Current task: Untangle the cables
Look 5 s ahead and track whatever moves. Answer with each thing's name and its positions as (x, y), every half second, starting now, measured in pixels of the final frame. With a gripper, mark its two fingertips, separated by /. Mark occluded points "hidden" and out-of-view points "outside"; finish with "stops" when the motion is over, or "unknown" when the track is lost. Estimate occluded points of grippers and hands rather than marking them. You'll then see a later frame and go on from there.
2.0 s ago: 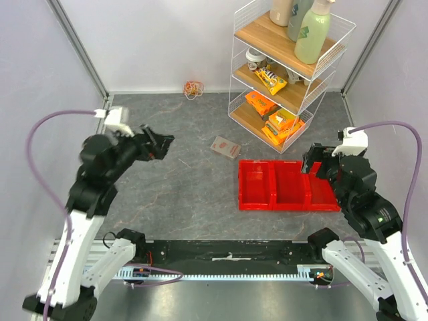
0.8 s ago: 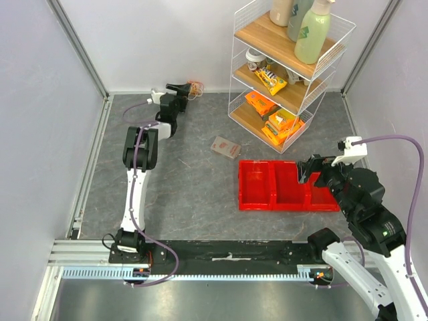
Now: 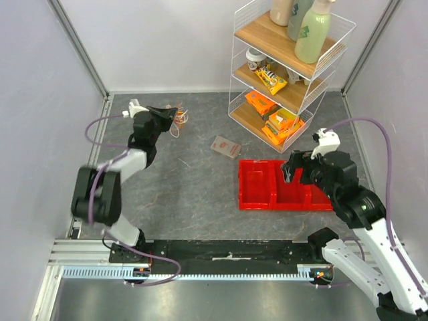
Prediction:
white cable: (179, 120) (187, 160) (191, 189) (185, 200) hidden (185, 194) (183, 193) (179, 183) (179, 179) (180, 173) (189, 151)
orange cable: (180, 117) (187, 156) (193, 186) (187, 191) hidden (189, 191) hidden (187, 194) (187, 193) (187, 191) (193, 172)
yellow cable: (179, 118) (188, 158) (194, 186) (188, 189) (190, 187) (190, 187) hidden (188, 193) (188, 191) (189, 189) (194, 175)
thin white cable: (179, 121) (188, 161) (191, 191) (186, 194) hidden (189, 192) hidden (186, 196) (185, 193) (185, 190) (192, 173)
robot's left gripper: (176, 110)/(176, 110) (183, 176)/(186, 172) (173, 192)/(178, 186) (174, 205)/(182, 195) (141, 182)/(147, 176) (123, 184)/(130, 178) (131, 184)/(138, 179) (127, 185)/(134, 181) (168, 175)/(179, 181) (174, 155)/(183, 167) (188, 160)/(189, 161)
robot's right gripper: (282, 166)/(305, 163) (251, 189)/(270, 183) (208, 200)/(221, 193) (191, 199)/(203, 191) (179, 224)/(185, 218) (170, 218)/(178, 212) (181, 209)/(181, 209) (173, 139)/(173, 139) (171, 137)/(171, 137) (171, 137)/(171, 137) (187, 105)/(187, 105)

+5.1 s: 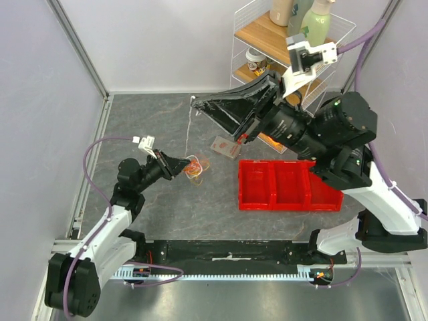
white cable: (191, 146) (199, 140) (222, 170) (219, 188) (187, 153) (181, 143) (182, 143) (186, 151) (187, 162) (173, 165) (164, 155)
orange cable: (195, 168) (198, 169) (230, 229) (235, 255) (188, 186) (179, 172) (179, 174) (184, 178) (187, 185) (180, 194) (182, 192)
yellow cable: (195, 172) (199, 173) (233, 232) (235, 260) (187, 193) (177, 179) (178, 181) (180, 184) (182, 189) (180, 197) (180, 194)
thin white cable: (194, 169) (198, 171) (232, 227) (235, 255) (189, 188) (179, 174) (180, 176) (183, 181) (187, 188) (182, 198) (184, 196)
robot's left gripper: (188, 160)/(188, 160) (177, 152)/(177, 152) (177, 160)/(182, 158) (182, 160)/(186, 162) (160, 162)/(170, 160) (179, 168)/(197, 169) (177, 144)/(197, 147) (185, 137)/(185, 137) (176, 137)/(176, 137) (169, 137)/(169, 137) (166, 133)/(166, 133)
robot's right gripper: (194, 98)/(194, 98) (203, 87)/(203, 87) (224, 82)/(224, 82) (198, 79)/(198, 79) (178, 91)/(178, 91) (180, 80)/(180, 80) (179, 81)/(179, 81) (180, 87)/(180, 87) (203, 113)/(219, 106) (191, 201)/(204, 183) (168, 177)/(177, 169)

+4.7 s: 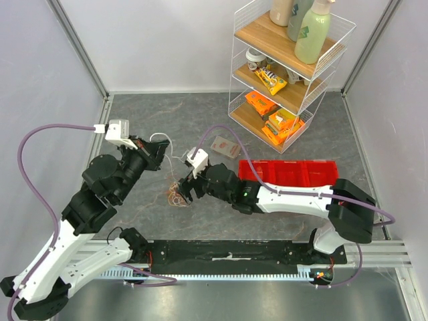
white cable: (171, 160) (159, 151) (144, 139) (146, 136) (159, 148) (162, 151) (161, 152) (186, 161) (217, 172) (242, 181) (253, 169)
orange cable: (177, 194) (186, 191) (193, 194) (198, 194) stops
yellow cable: (177, 197) (182, 192) (188, 196) (191, 198) stops
thin white cable: (178, 197) (188, 195) (196, 198) (201, 199) stops
robot's left gripper: (168, 140)/(168, 140) (163, 123)/(163, 123) (137, 80)/(137, 80) (145, 99)/(145, 99) (155, 111)/(155, 111) (159, 114)/(159, 114) (158, 116)/(158, 116) (160, 122)/(160, 122) (199, 149)/(206, 151) (199, 163)/(210, 172) (205, 164)/(216, 172)
robot's right gripper: (177, 188)/(191, 172) (178, 176)/(182, 173) (187, 189)/(202, 179) (182, 185)/(198, 170) (166, 152)/(177, 140) (162, 153)/(172, 144) (166, 147)/(167, 146) (172, 151)/(172, 151) (220, 154)/(220, 154) (246, 151)/(246, 151) (269, 132)/(269, 132)

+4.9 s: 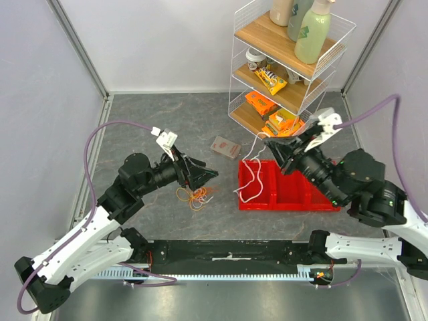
white cable: (252, 171) (261, 157) (262, 158) (261, 165) (257, 179) (254, 184) (253, 188) (254, 190) hidden (253, 191) (253, 191)
robot's left gripper: (206, 163)/(216, 171) (199, 164)/(210, 173) (198, 167)/(209, 175) (198, 169)/(210, 176) (198, 170)/(209, 178) (194, 172)/(206, 180) (191, 180)/(205, 181) (183, 194)/(195, 189) stops
robot's right gripper: (264, 137)/(264, 137) (277, 119)/(277, 119) (277, 95)/(277, 95) (269, 137)/(269, 137) (270, 148)/(270, 148) (256, 170)/(256, 170) (255, 183)/(258, 183) (244, 178)/(261, 173) (240, 198)/(251, 193) (243, 197)/(243, 197) (257, 181)/(257, 181)

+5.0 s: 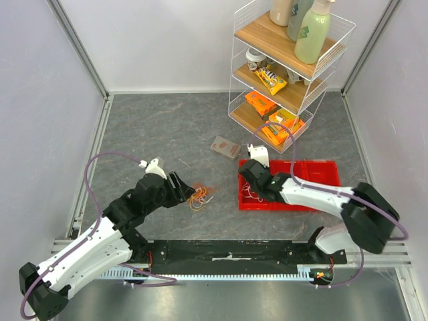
orange cable: (199, 193) (199, 193) (199, 193) (199, 193) (198, 192) (186, 179) (187, 180) (187, 179) (173, 155) (168, 147) (128, 148)
yellow cable: (195, 199) (195, 199) (195, 199) (195, 199) (194, 199) (184, 187) (187, 188) (191, 191) (196, 188) (199, 187) (171, 209)
thin white cable: (203, 199) (203, 199) (203, 199) (203, 199) (202, 199) hidden hidden (199, 192) (204, 190) (201, 184) (161, 223)
robot's left gripper: (182, 194)/(193, 190) (179, 193)/(193, 188) (178, 197)/(189, 193) (183, 198)/(190, 195) (186, 195)/(186, 195) (182, 173)/(182, 173) (180, 168)/(180, 168) (182, 170)/(182, 170) (164, 141)/(164, 141) (150, 126)/(150, 126) (90, 99)/(90, 99)
robot's right gripper: (258, 181)/(258, 181) (251, 176)/(261, 174) (230, 180)/(244, 174) (200, 199)/(208, 194) (199, 199)/(207, 195) (185, 194)/(200, 185) (193, 190)/(210, 178) (185, 181)/(201, 169) (188, 187)/(204, 180) (192, 179)/(209, 171) (197, 179)/(209, 174)

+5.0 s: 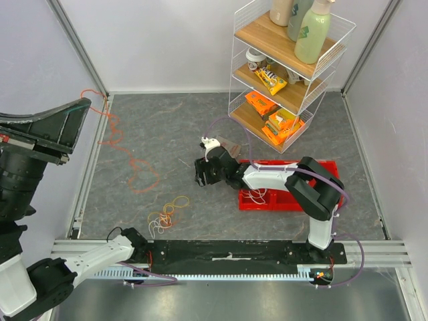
orange cable: (124, 148) (179, 142) (203, 181) (215, 179) (240, 165) (282, 179) (293, 191) (291, 193) (287, 189) stops
robot's left gripper: (89, 96)/(89, 96) (155, 109)/(155, 109) (191, 152)/(191, 152) (199, 160)/(199, 160) (187, 164)/(199, 169) (181, 170)/(195, 173) (182, 173)/(196, 176) stops
robot's right gripper: (197, 178)/(209, 173) (199, 171)/(214, 160) (214, 182)/(223, 166) (201, 186)/(204, 180) (233, 157)/(233, 157) (295, 134)/(295, 134) (289, 171)/(289, 171) (286, 183)/(286, 183) (276, 176)/(294, 179) (280, 193)/(289, 197) (279, 186)/(288, 189)

